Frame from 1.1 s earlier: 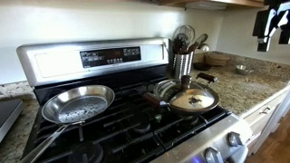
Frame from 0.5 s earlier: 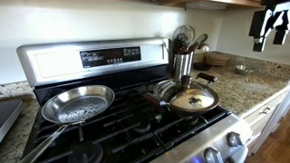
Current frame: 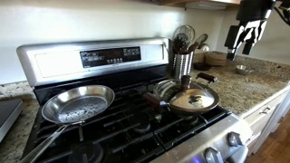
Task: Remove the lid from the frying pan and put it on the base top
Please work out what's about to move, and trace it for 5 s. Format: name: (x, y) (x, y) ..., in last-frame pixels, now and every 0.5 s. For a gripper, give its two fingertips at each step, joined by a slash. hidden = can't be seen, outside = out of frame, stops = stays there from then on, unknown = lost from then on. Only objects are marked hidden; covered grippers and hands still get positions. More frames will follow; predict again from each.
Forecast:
gripper: (244, 54)/(230, 59) (234, 60)/(221, 65) (220, 66)/(208, 70) (205, 71)/(194, 75) (195, 77)/(185, 80) (185, 82)/(177, 85) (185, 80)/(181, 83) (189, 78)/(183, 83) (193, 73)/(184, 82) (198, 74)/(187, 82) (198, 76)/(186, 83)

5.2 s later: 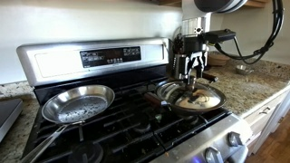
steel lid with wooden knob: (191, 94) (191, 94) (190, 94) (192, 85) (194, 76) (210, 66) (227, 63) (234, 70) (230, 83) (226, 89) (224, 91)
gripper: (198, 77)/(186, 83) (195, 81)/(188, 84) (194, 81)/(189, 84) (194, 75)/(188, 78) (198, 61)/(193, 64) (214, 53)/(208, 55) (234, 50)/(227, 51) (241, 61)/(234, 62) (235, 74)/(228, 75) (231, 81)/(224, 82) (230, 72)/(218, 74)

